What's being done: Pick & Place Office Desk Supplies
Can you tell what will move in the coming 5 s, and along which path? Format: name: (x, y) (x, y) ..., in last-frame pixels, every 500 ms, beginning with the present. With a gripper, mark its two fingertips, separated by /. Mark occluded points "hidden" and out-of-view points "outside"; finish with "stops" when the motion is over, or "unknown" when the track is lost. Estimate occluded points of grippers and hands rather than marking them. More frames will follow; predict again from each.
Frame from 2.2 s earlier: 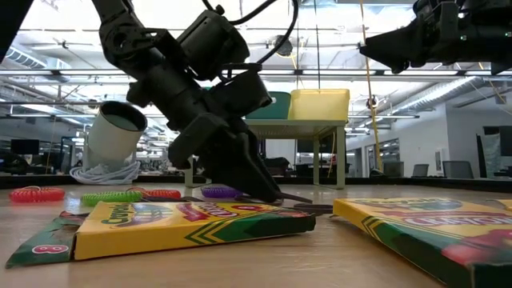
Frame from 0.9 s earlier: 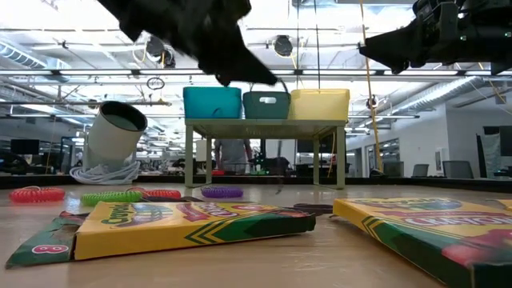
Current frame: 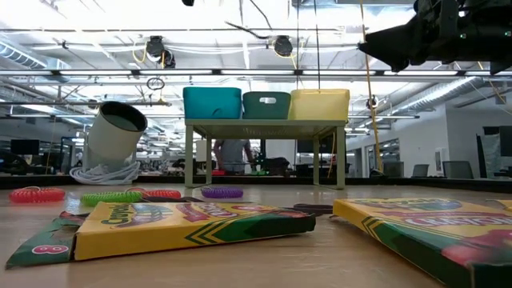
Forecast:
brown shoelace: (252, 21) (241, 26) hidden hidden hidden hidden hidden hidden hidden hidden hidden
robot's left gripper: outside outside (220, 3)/(221, 2) (223, 36)/(224, 36) (227, 38)/(229, 37) (214, 10)/(216, 8) (185, 42)/(186, 39) (178, 54)/(178, 51) (78, 111)/(81, 110) (31, 155)/(44, 159) (33, 182)/(42, 190)

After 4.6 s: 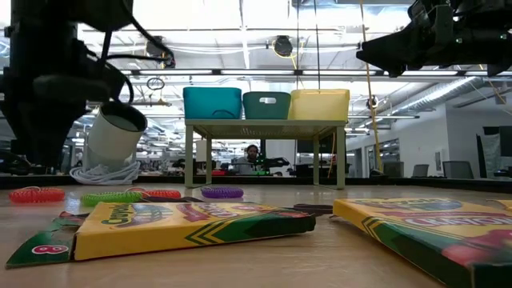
red coil keychain: (37, 194) (43, 195) (40, 195) (126, 132) (227, 64) (263, 50) (280, 59) (287, 54) (282, 58) (284, 58) (286, 61)
robot's left gripper: (29, 160)/(42, 167) (30, 192)/(38, 200) (38, 209)/(42, 211) (136, 141)/(136, 141) (240, 37)/(240, 37) (264, 45)/(265, 45) (281, 52)/(282, 51) (291, 46)/(292, 46) (291, 49)/(292, 48) (290, 49)/(292, 47) (284, 59)/(293, 49)
robot's right gripper: (361, 48)/(356, 56) (361, 48)/(356, 56) (361, 48)/(356, 56) (361, 46)/(356, 55) (355, 52)/(350, 61) (344, 47)/(338, 59) (322, 46)/(317, 59) (289, 49)/(287, 62) (278, 46)/(277, 59) (278, 55)/(278, 57) (278, 60)/(278, 62)

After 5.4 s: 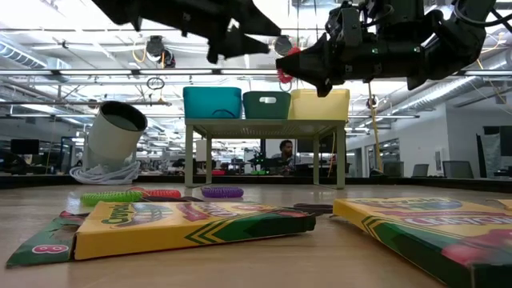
red coil keychain: (288, 65) (291, 53) (281, 56) (274, 70) (274, 79) (270, 88) (270, 80) (267, 103) hidden hidden hidden
robot's left gripper: (268, 45)/(279, 29) (211, 36)/(214, 20) (178, 55)/(181, 36) (177, 58)/(182, 40) (177, 58)/(182, 40) (177, 59)/(182, 40) (177, 60)/(183, 41) (177, 60)/(183, 41) (178, 66)/(182, 44) (173, 106)/(167, 81) (132, 178)/(120, 165)
robot's right gripper: (278, 64)/(278, 66) (280, 53)/(280, 54) (266, 46)/(266, 47) (268, 76)/(268, 77) (266, 75)/(270, 79) (267, 75)/(271, 81) (268, 67)/(271, 73) (273, 78)/(276, 82) (272, 57)/(272, 62) (293, 51)/(290, 57) (302, 45)/(300, 51)

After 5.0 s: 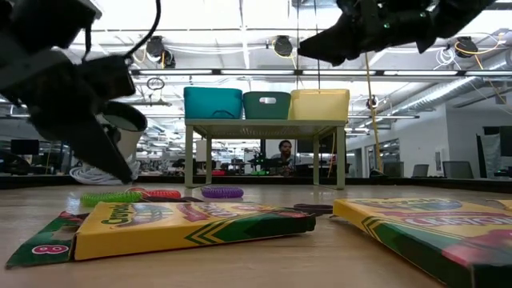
green coil keychain: (111, 198) (110, 200) (110, 200) (113, 199) (129, 187) (184, 117) (226, 72) (254, 55) (260, 53) (259, 56) (258, 63)
orange coil keychain: (154, 194) (158, 194) (164, 194) (164, 194) (175, 194) (182, 194) stops
robot's left gripper: (132, 178)/(120, 165) (129, 204)/(112, 198) (102, 223)/(82, 225) (92, 226)/(86, 227) (117, 195)/(116, 195) (182, 102)/(182, 101) (221, 67)/(221, 67) (252, 47)/(252, 47) (253, 48)/(253, 48) (253, 48)/(253, 48) (252, 41)/(255, 39)
robot's right gripper: (302, 45)/(300, 51) (304, 46)/(302, 52) (305, 49)/(302, 54) (305, 50)/(303, 55) (305, 50)/(303, 55) (305, 50)/(303, 56) (300, 68)/(299, 78) (281, 47)/(276, 67) (273, 51)/(270, 68) (272, 55)/(271, 58) (271, 58)/(271, 58)

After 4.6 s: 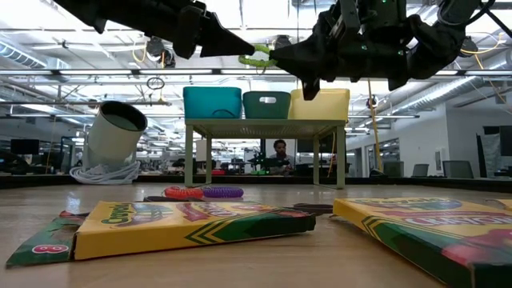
green coil keychain: (259, 56) (258, 65) (254, 62) (250, 62) hidden hidden hidden hidden hidden hidden hidden
robot's left gripper: (253, 48)/(253, 48) (251, 40)/(256, 36) (204, 28)/(213, 20) (165, 74)/(174, 68) (159, 88)/(169, 80) (159, 88)/(169, 80) (159, 89)/(169, 80) (173, 90)/(175, 72) (207, 96)/(197, 85) (208, 168)/(191, 167) (205, 183)/(189, 186)
robot's right gripper: (271, 56)/(271, 57) (271, 59)/(271, 59) (271, 55)/(270, 56) (254, 50)/(254, 51) (270, 75)/(271, 76) (271, 77)/(273, 81) (267, 48)/(267, 56) (282, 18)/(277, 28) (315, 10)/(308, 22) (335, 5)/(326, 15) (339, 13)/(331, 22)

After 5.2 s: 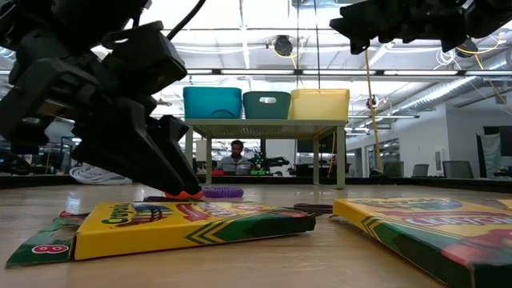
brown shoelace: (174, 200) (174, 200) (173, 200) (185, 185) (212, 126) (230, 66) (224, 55) (218, 44) (223, 54) hidden hidden
robot's left gripper: (199, 186)/(183, 187) (198, 188)/(190, 188) (200, 215)/(193, 218) (213, 200)/(212, 201) (243, 91)/(243, 91) (240, 10)/(240, 10) (228, 5)/(228, 4) (222, 18)/(222, 18) (220, 42)/(220, 42) (218, 48)/(220, 47) (222, 47)/(228, 43)
robot's right gripper: (339, 13)/(330, 23) (339, 13)/(330, 23) (339, 13)/(330, 23) (339, 13)/(330, 23) (339, 14)/(330, 24) (340, 20)/(331, 30) (341, 25)/(332, 34) (341, 35)/(333, 43) stops

